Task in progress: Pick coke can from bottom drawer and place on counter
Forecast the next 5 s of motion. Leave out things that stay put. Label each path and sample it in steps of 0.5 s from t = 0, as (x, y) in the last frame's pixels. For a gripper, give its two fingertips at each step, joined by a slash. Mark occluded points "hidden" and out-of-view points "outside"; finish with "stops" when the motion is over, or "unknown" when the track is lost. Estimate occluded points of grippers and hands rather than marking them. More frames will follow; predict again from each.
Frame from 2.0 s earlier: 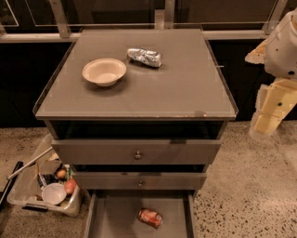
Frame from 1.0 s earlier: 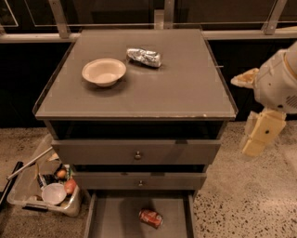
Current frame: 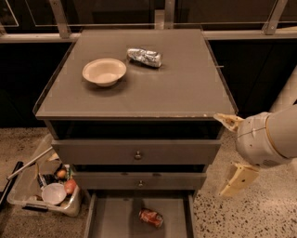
robot gripper: (214, 116)/(222, 194) (205, 135)/(210, 209) (194, 153)/(196, 221) (192, 163)/(189, 225) (188, 166)/(185, 223) (185, 172)/(180, 228) (181, 178)/(174, 232) (177, 187)/(167, 236) (175, 192)/(163, 236) (174, 190)/(163, 235) (174, 189)/(163, 233)

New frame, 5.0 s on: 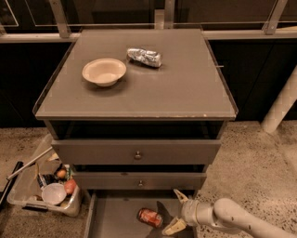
robot gripper: (174, 189)/(163, 233) (171, 192)/(160, 236) (167, 197)/(157, 236) (166, 198)/(156, 236) (166, 200)/(155, 236) (165, 202)/(155, 236) (164, 204)/(154, 236) (160, 208)/(152, 234) (157, 212)/(149, 230) (157, 212)/(150, 228) (157, 212)/(150, 227)

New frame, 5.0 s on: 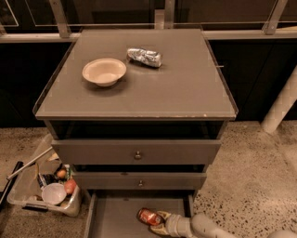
red coke can: (151, 218) (152, 218) (155, 217) (160, 213) (167, 206) (174, 200) (177, 195) (177, 191) (177, 185) (180, 183) (183, 179)
robot gripper: (157, 212)/(150, 227) (159, 213)/(153, 228) (162, 210)/(156, 226) (167, 206)/(161, 223) (174, 199)/(169, 217) (180, 193)/(175, 211) (184, 188)/(179, 207) (183, 182)/(180, 203) (184, 175)/(181, 197) (186, 172)/(184, 196) (189, 167)/(189, 193)

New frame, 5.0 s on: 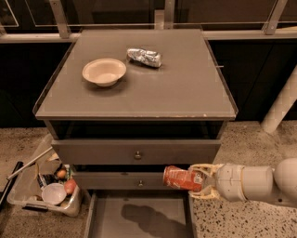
red coke can: (183, 179) (186, 174) (187, 171) (184, 161) (180, 130) (177, 106) (174, 100) (173, 88) (171, 88) (169, 88) (167, 86)
robot gripper: (189, 167)/(189, 193) (192, 162)/(191, 189) (194, 159)/(192, 187) (191, 149)/(190, 178) (187, 116)/(186, 147) (184, 92)/(183, 123) (182, 86)/(181, 118) (181, 76)/(178, 104) (180, 77)/(174, 102) (179, 78)/(170, 100) (176, 77)/(167, 99)

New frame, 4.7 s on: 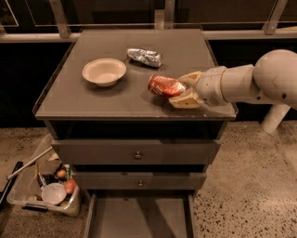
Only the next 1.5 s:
red coke can: (169, 88) (166, 86) (163, 84) (161, 82)
robot gripper: (178, 79)/(169, 100) (175, 77)/(166, 98) (172, 75)/(162, 96) (169, 73)/(160, 94)

